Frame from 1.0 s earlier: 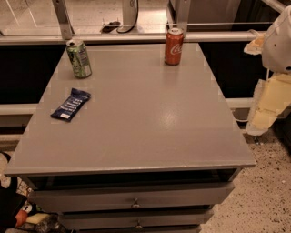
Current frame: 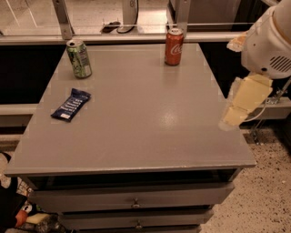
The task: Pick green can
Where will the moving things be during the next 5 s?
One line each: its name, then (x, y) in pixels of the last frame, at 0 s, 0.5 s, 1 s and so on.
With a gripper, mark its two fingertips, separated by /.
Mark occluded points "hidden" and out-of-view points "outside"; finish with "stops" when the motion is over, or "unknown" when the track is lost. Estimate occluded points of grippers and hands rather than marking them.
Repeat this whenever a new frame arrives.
robot gripper: (225, 126)/(229, 46) (199, 120)/(213, 42) (186, 117)/(205, 40) (181, 114)/(203, 39) (168, 105)/(192, 35) (149, 93)/(177, 30) (131, 80)/(162, 25) (111, 80)/(142, 30) (102, 79)/(135, 31) (98, 71)/(129, 29) (93, 62)/(120, 29)

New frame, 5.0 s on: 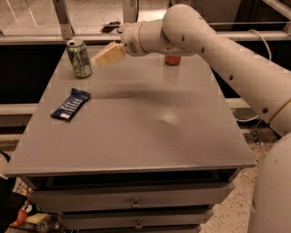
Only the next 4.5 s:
green soda can: (79, 59) (79, 59) (79, 59) (79, 59) (79, 59) (78, 59) (77, 59) (77, 59) (75, 58) (78, 52)
robot gripper: (93, 62)/(120, 29) (82, 62)/(108, 31) (70, 64)/(98, 35) (65, 65)/(92, 40) (62, 64)/(83, 44) (63, 62)/(81, 46) (64, 60)/(79, 47) (63, 59)/(78, 47) (63, 59)/(77, 46) (65, 53)/(80, 40)

